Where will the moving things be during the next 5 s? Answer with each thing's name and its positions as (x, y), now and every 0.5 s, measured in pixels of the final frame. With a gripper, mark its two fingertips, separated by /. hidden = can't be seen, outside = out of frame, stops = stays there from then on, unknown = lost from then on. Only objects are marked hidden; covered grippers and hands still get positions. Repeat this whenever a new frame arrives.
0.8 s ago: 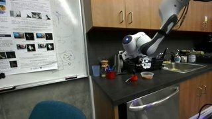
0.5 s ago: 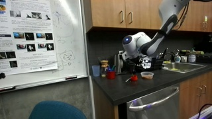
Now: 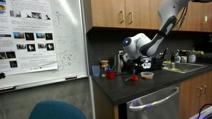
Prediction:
black spoon: (136, 72) (137, 72) (138, 72) (138, 72) (138, 72) (138, 72) (138, 72) (139, 72) (140, 71) (141, 70) (142, 68)
gripper: (138, 64)/(140, 64) (139, 64)/(141, 65) (139, 64)/(141, 65) (140, 64)/(142, 64) (140, 64)/(141, 64) (139, 64)/(141, 64) (139, 64)/(141, 64) (140, 63)/(141, 64) (141, 63)/(143, 63) (142, 64)/(144, 65) (144, 62)/(146, 63)

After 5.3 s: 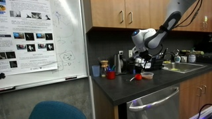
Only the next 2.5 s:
black spoon: (143, 68) (146, 68) (148, 70) (150, 72) stops
gripper: (146, 61)/(148, 62) (148, 61)/(150, 62) (151, 64)/(152, 64) (152, 67)/(153, 68) (151, 68)/(155, 70) (148, 66)/(156, 68)

